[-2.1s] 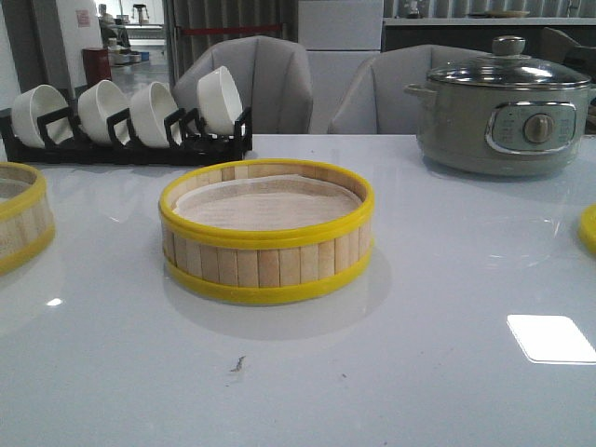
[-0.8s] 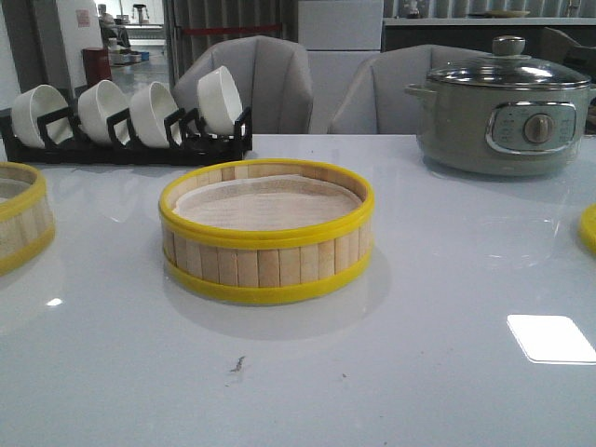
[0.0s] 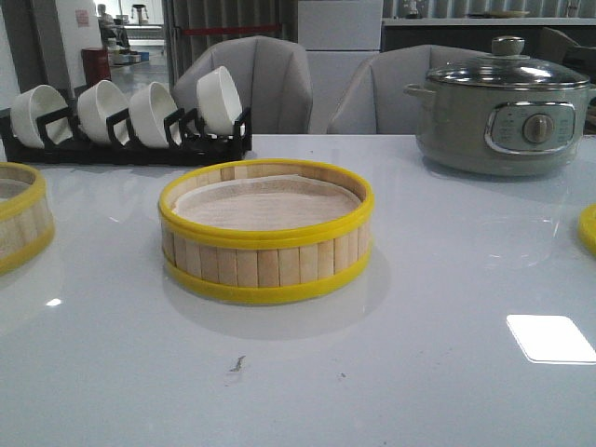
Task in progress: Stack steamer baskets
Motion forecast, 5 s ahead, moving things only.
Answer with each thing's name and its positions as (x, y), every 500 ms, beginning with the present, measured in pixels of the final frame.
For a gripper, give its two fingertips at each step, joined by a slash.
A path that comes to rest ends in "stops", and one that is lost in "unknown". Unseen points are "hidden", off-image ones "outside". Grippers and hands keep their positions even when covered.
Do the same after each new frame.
left gripper: outside outside outside outside outside outside outside outside outside (0, 186)/(58, 200) (7, 196)/(50, 209)

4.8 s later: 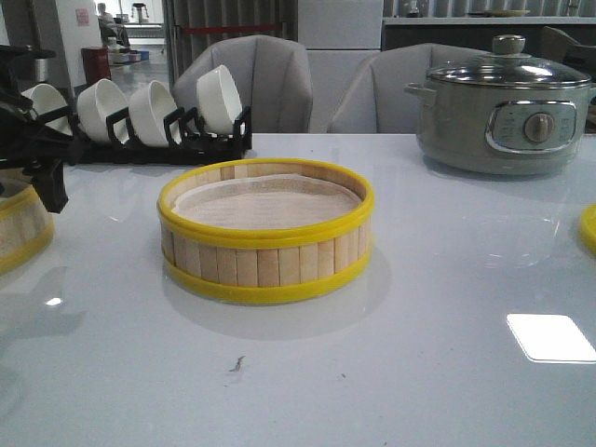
bamboo steamer basket with yellow rims: (21, 217) (21, 216) (66, 133) (223, 135) (255, 169) (260, 173) (263, 175) stops
left gripper: (0, 194)/(57, 210) (22, 200)/(36, 206) (122, 94)/(137, 99) (289, 95)/(308, 101) (335, 146)/(354, 151) (342, 157)/(363, 163) (342, 158)/(370, 166) (336, 133)/(379, 143) (331, 42)/(357, 45) outside outside

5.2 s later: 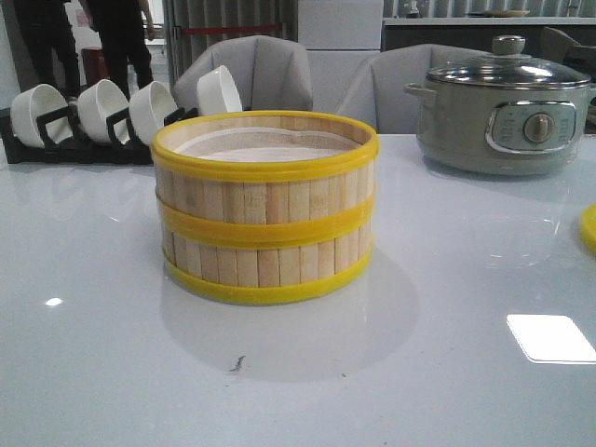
woven steamer lid with yellow rim: (589, 228) (589, 228) (589, 228) (589, 228) (589, 228) (589, 228) (589, 228) (589, 228) (589, 228) (589, 228) (582, 202)

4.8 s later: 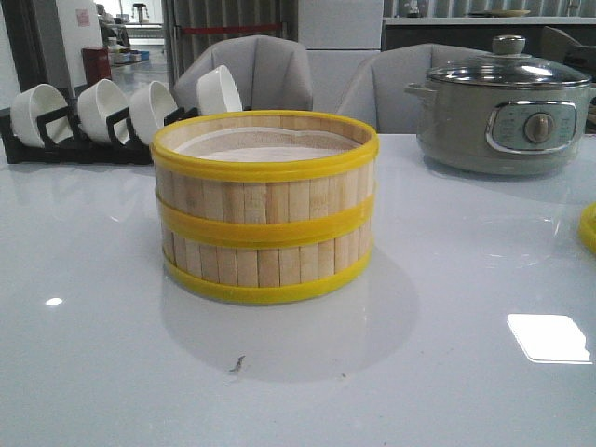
woven steamer lid with yellow rim: (589, 228) (570, 150) (392, 28) (269, 126) (268, 131) stops
right gripper: outside outside outside (259, 91)/(285, 89) (259, 94)/(285, 92) (257, 94)/(284, 92) (252, 94)/(282, 93) (240, 96)/(284, 94) outside outside outside

